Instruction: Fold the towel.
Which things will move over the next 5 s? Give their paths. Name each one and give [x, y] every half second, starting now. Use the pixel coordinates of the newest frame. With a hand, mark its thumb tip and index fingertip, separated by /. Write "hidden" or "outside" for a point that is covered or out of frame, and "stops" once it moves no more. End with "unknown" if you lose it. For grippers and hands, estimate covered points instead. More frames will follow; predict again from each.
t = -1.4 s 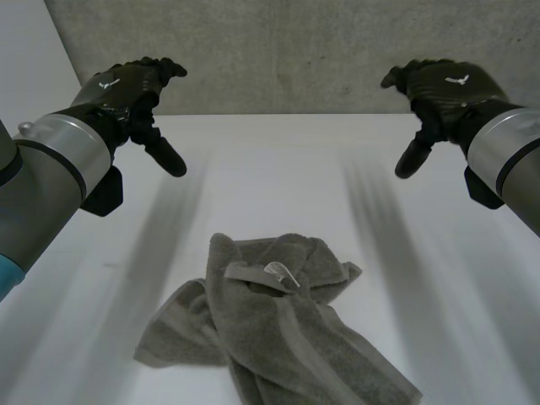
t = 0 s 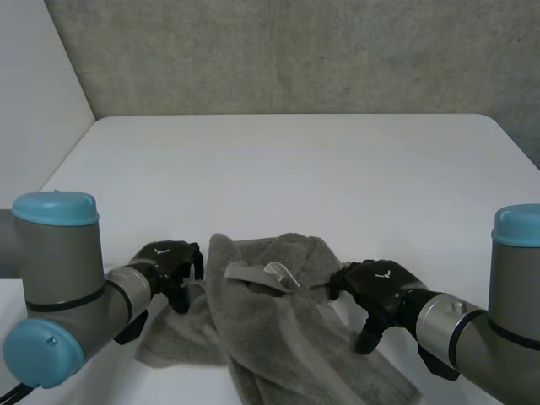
gray towel: [275, 326] [279, 308] [294, 239] [279, 247] [272, 253] [272, 256] [274, 217] [277, 152] [274, 135] [278, 130] [289, 174]
left hand: [182, 309]/[200, 277] [177, 284]/[192, 259] [142, 196]/[158, 179] [144, 175]/[158, 160] [156, 180]/[168, 166] [163, 190]/[174, 176] [125, 143]/[136, 128] [61, 63]/[74, 47] [84, 20]/[98, 8] [140, 78]/[152, 67] [146, 202]/[159, 188]
right hand: [361, 349]/[332, 296] [368, 314]/[354, 291] [418, 195]/[402, 170] [418, 177]/[407, 159] [412, 191]/[399, 153] [400, 230]/[387, 196] outside outside [448, 18]/[438, 8] [423, 72]/[412, 58] [434, 201]/[419, 181]

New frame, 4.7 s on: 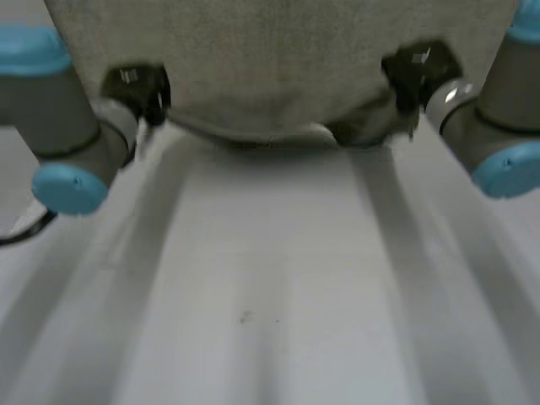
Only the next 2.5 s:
gray towel: [283, 122] [294, 208] [292, 250] [298, 235] [304, 231] [310, 229]
left hand: [155, 121]/[166, 110] [139, 256]/[154, 240] [127, 245]/[146, 223] [162, 212]/[177, 180] [168, 208]/[186, 150] [168, 201]/[185, 138]
right hand: [406, 109]/[394, 91] [453, 262]/[435, 240] [467, 253]/[437, 224] [439, 215]/[412, 179] [438, 198]/[409, 145] [441, 180]/[417, 121]

